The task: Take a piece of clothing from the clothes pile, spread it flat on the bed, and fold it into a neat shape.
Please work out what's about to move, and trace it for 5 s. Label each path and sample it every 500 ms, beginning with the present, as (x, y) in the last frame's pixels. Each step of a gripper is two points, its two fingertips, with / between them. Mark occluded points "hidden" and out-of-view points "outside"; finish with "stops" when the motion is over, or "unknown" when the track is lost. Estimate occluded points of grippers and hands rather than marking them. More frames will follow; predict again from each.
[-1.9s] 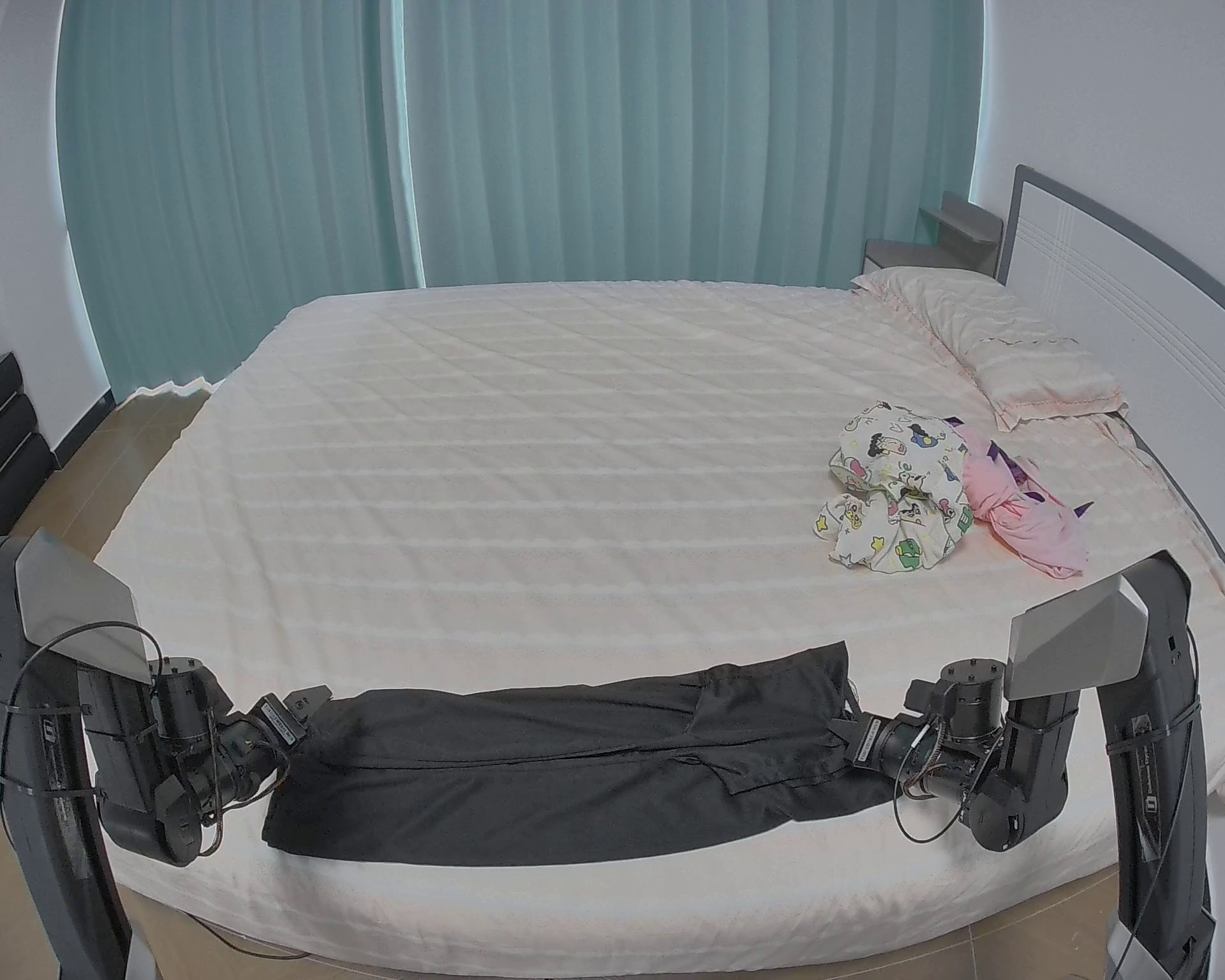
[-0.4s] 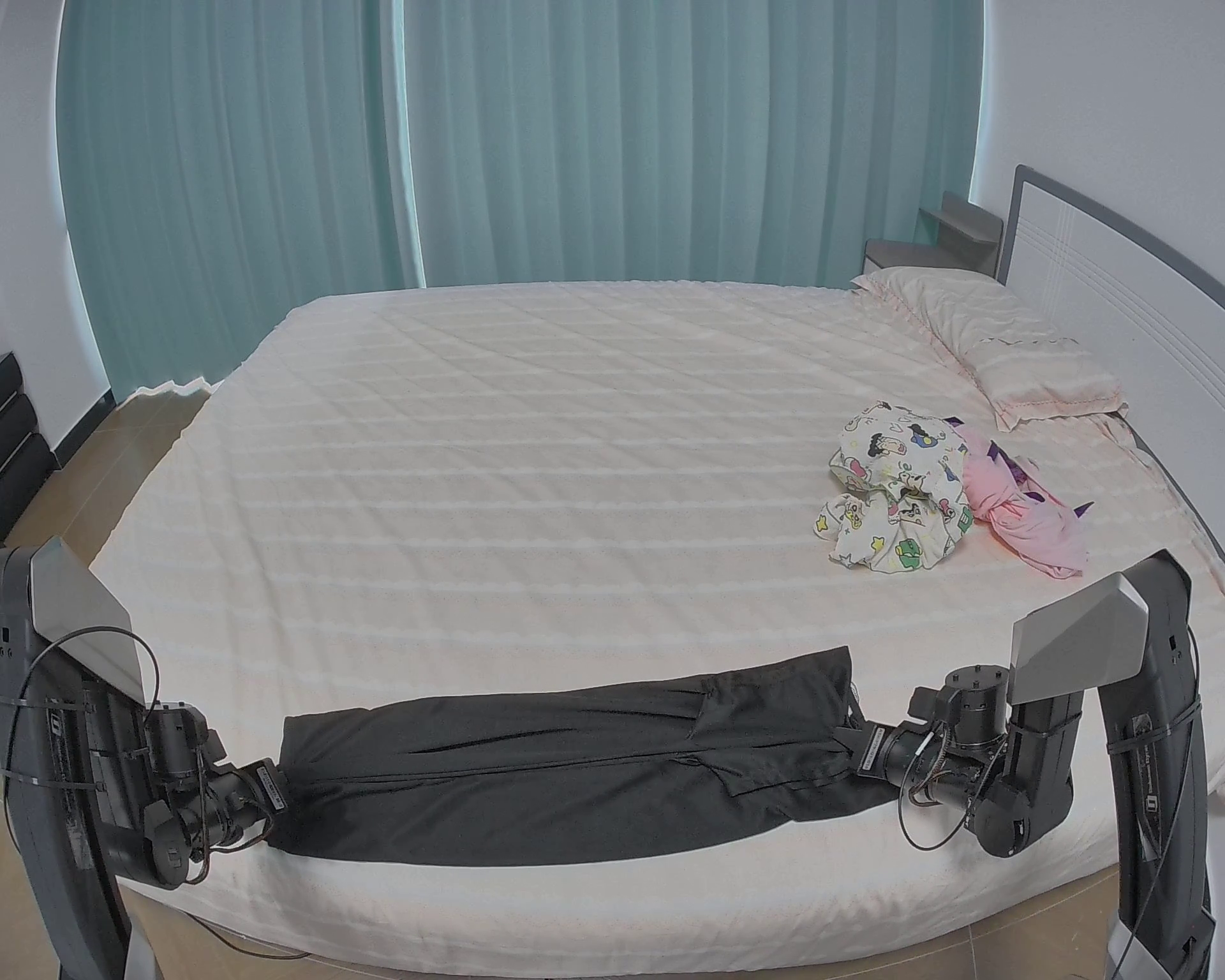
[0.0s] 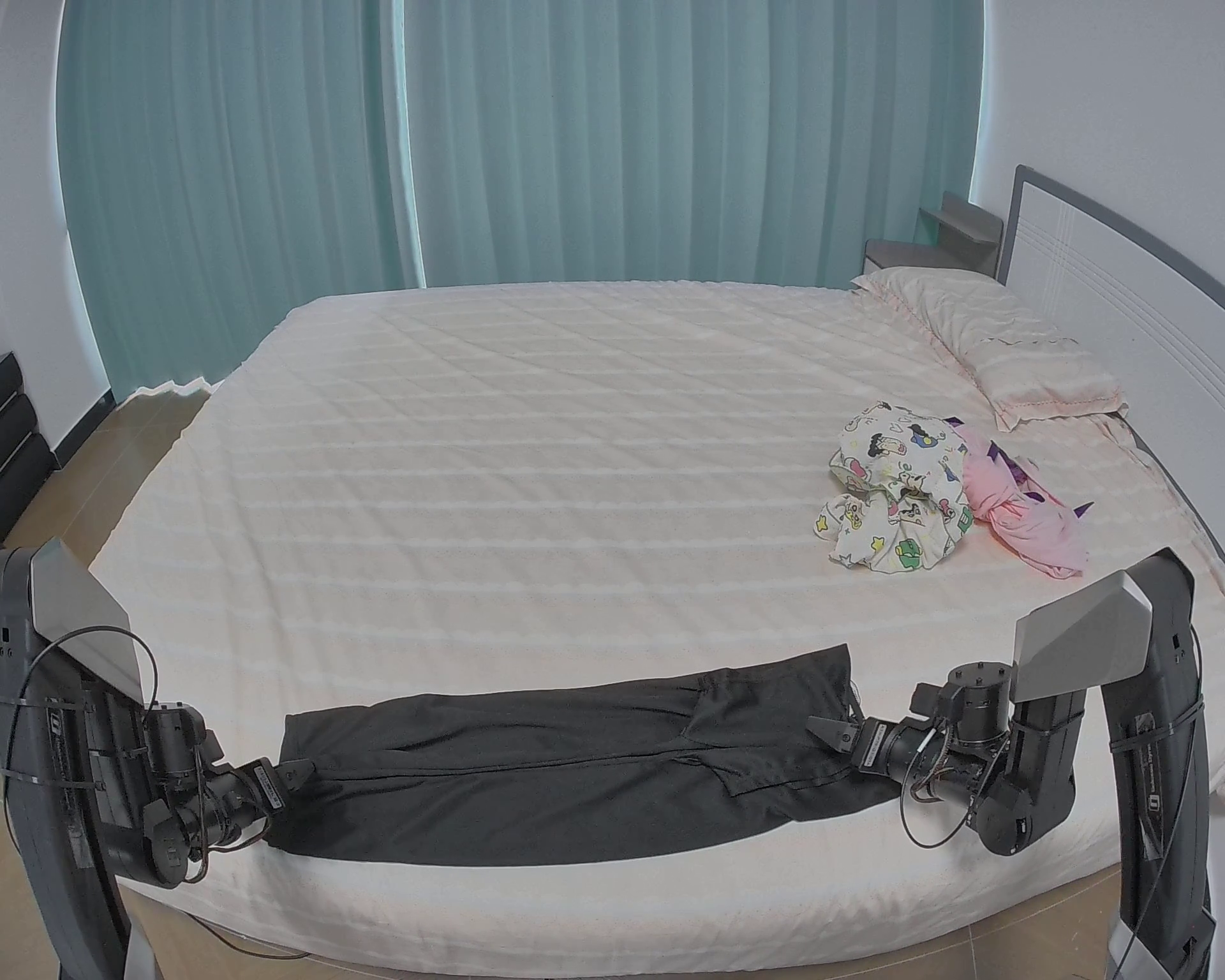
robot's left gripper: (250, 791)/(308, 767) (248, 770)/(286, 723) (255, 763)/(288, 712) (260, 769)/(294, 719) stops
robot's right gripper: (816, 718)/(873, 730) (826, 662)/(882, 679) (703, 650)/(778, 637) (686, 675)/(698, 671) (681, 656)/(686, 655) (710, 665)/(714, 666) (736, 690)/(740, 691) (711, 690)/(715, 691) (694, 692)/(698, 692) (742, 668)/(746, 668) (788, 694)/(792, 695)

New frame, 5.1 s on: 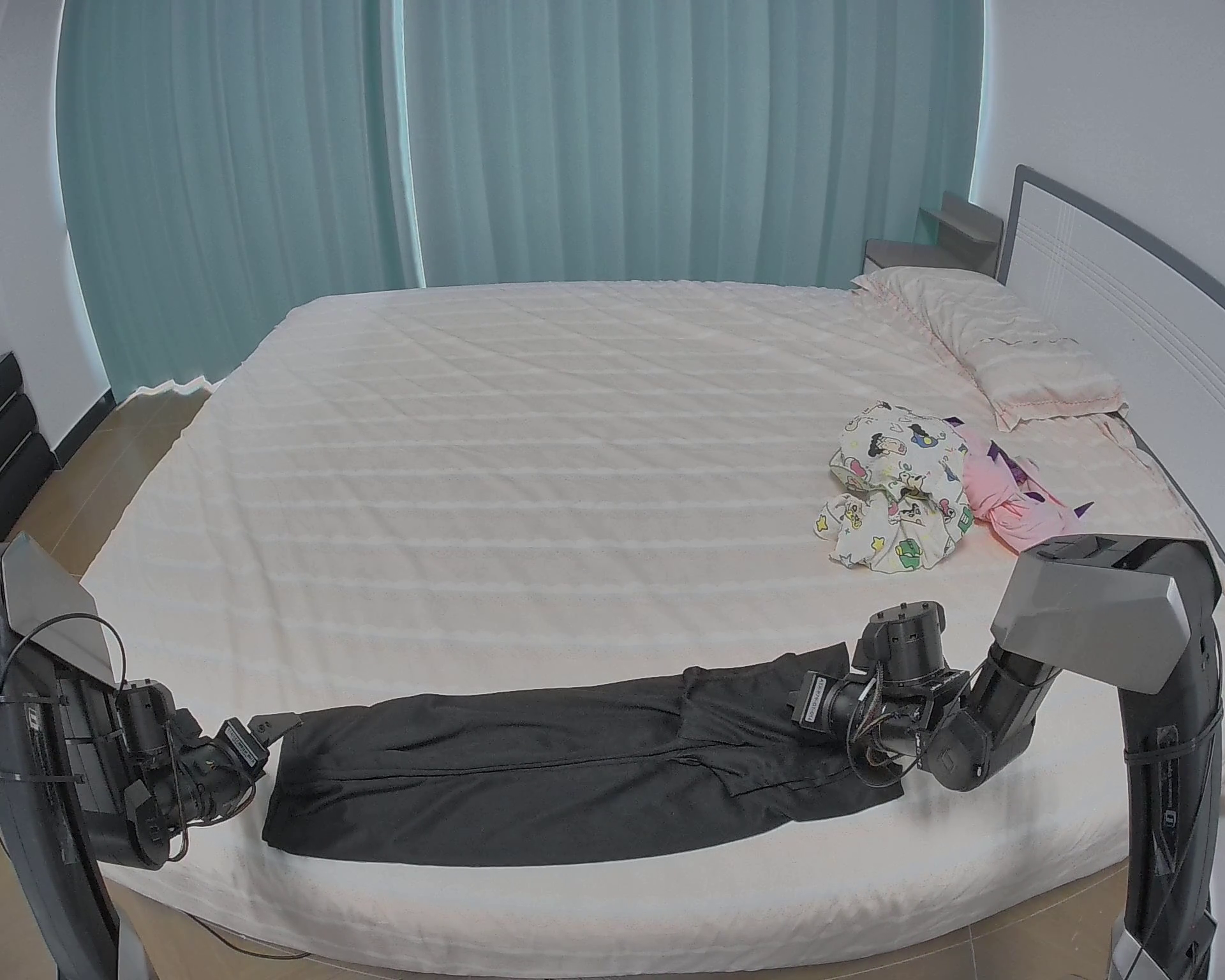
black trousers: (591, 766) (591, 766) (591, 766) (591, 766) (591, 765) (591, 763) (590, 750) (588, 735) stops
robot's right gripper: (793, 695)/(797, 696) (821, 682)/(830, 686) (788, 670)/(843, 690) (799, 706)/(832, 713) (833, 727)/(836, 728) (817, 697)/(872, 716) (786, 689)/(837, 734) (778, 711)/(832, 752) (776, 706)/(825, 741) (810, 735)/(813, 737) (822, 722)/(825, 724)

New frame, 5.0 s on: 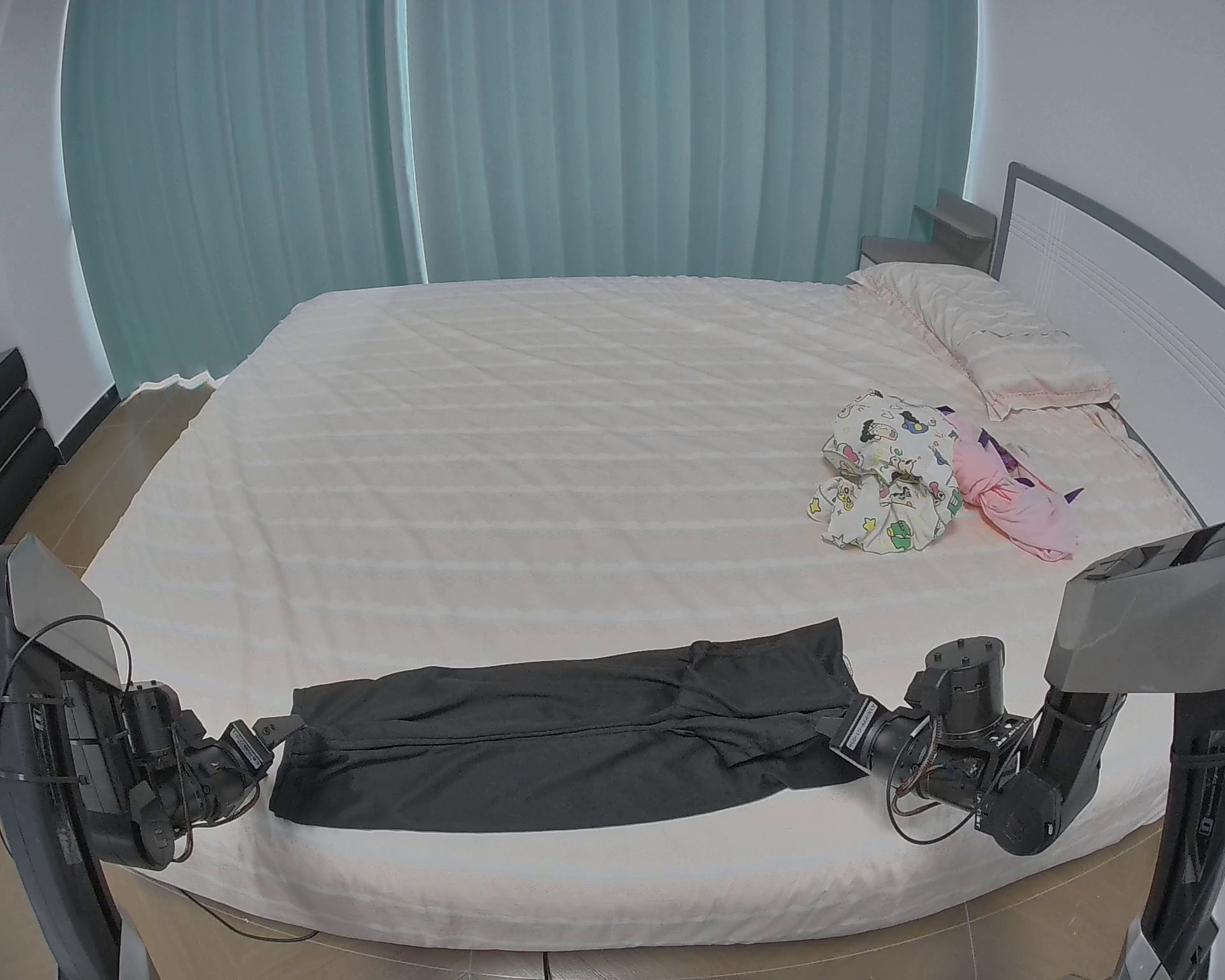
robot's left gripper: (262, 770)/(300, 722) (262, 769)/(300, 721) (262, 769)/(300, 721) (262, 771)/(300, 723) (258, 762)/(295, 713) (240, 731)/(286, 689) (250, 711)/(308, 681) (277, 736)/(341, 728) (290, 742)/(351, 733) (316, 743)/(337, 739) (296, 727)/(301, 726)
robot's right gripper: (822, 722)/(825, 724) (825, 736)/(828, 738) (803, 754)/(858, 777) (799, 723)/(861, 758) (835, 690)/(887, 733) (833, 695)/(885, 739) (830, 701)/(881, 744) (823, 710)/(876, 752) (818, 715)/(872, 756) stops

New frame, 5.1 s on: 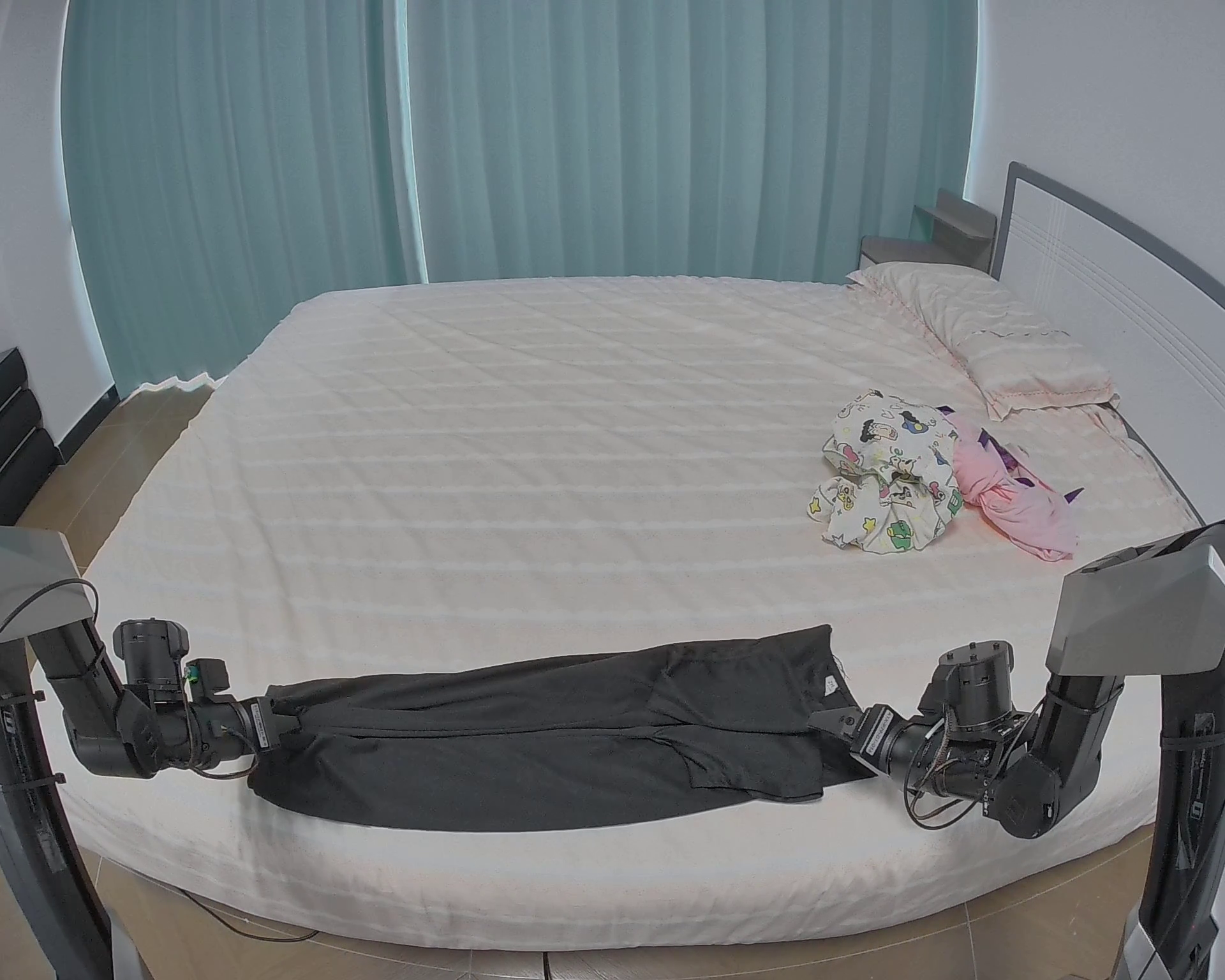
black trousers: (572, 735) (516, 738) (459, 741) (465, 743) (488, 745) (506, 745) (484, 745) (447, 744) (424, 749) (406, 752) (406, 751)
robot's left gripper: (289, 724)/(295, 722) (238, 712)/(243, 710) (168, 686)/(172, 683) (211, 676)/(216, 673) (320, 685)/(327, 682) (374, 681)/(381, 678) (403, 680)/(411, 678) (436, 681)/(444, 679) (458, 693)/(468, 690) (455, 693)/(538, 657) (487, 677)/(564, 625)

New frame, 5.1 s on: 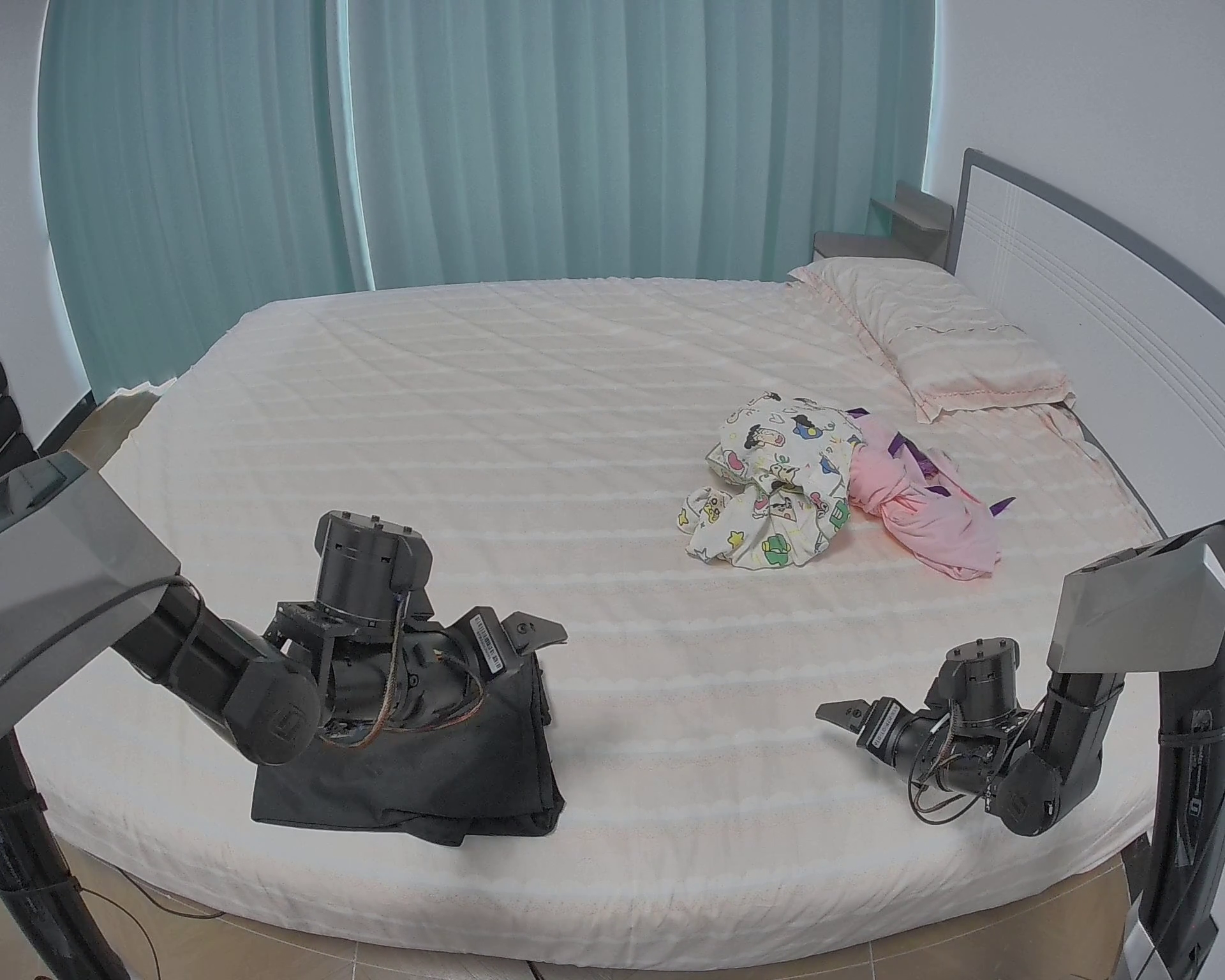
black trousers: (406, 750) (411, 726) (416, 708) (448, 705) (511, 711) (580, 718) (586, 725) (618, 729) stops
robot's left gripper: (480, 687)/(557, 635) (403, 771)/(475, 720) (387, 784)/(441, 714) (359, 767)/(398, 689) (350, 760)/(387, 682) (349, 757)/(385, 678) (352, 759)/(388, 681) (356, 767)/(392, 690) stops
robot's right gripper: (822, 709)/(874, 750) (820, 711)/(873, 751) (811, 720)/(865, 760) (811, 716)/(863, 755) (790, 699)/(843, 736) (757, 708)/(811, 739) (757, 722)/(812, 753) (738, 720)/(793, 744) (742, 718)/(799, 734) (759, 747)/(768, 749) (787, 762)/(790, 763)

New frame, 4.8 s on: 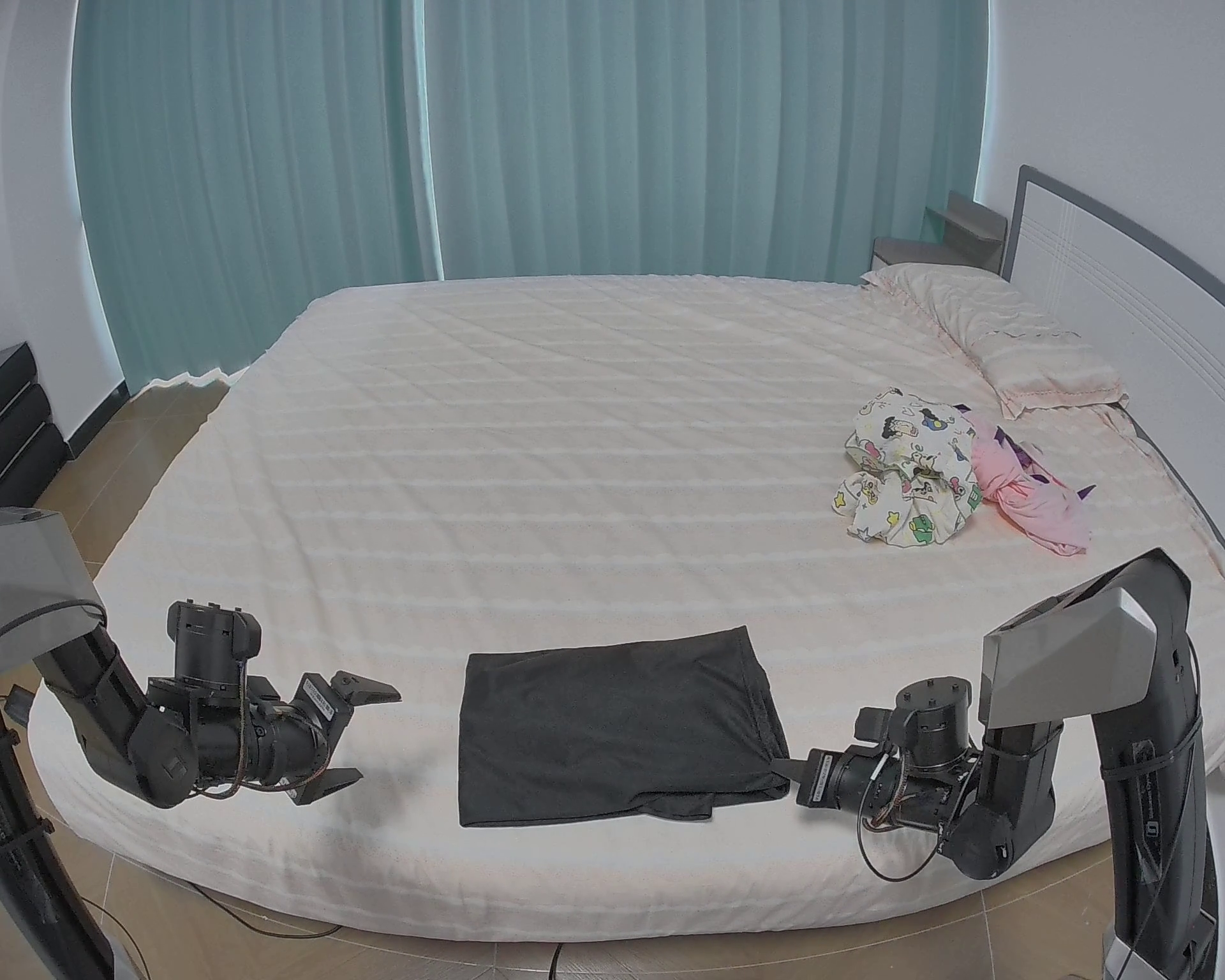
black trousers: (620, 731) (625, 731) (626, 750) (626, 799) (628, 813) (629, 811) stops
robot's right gripper: (776, 761)/(779, 761) (777, 769)/(811, 772) (772, 728)/(830, 738) (760, 690)/(815, 707) (725, 685)/(778, 709) (750, 705)/(753, 707) (769, 693)/(772, 694) (754, 687)/(787, 704) (752, 728)/(805, 744) (723, 769)/(783, 767) (702, 779)/(759, 773)

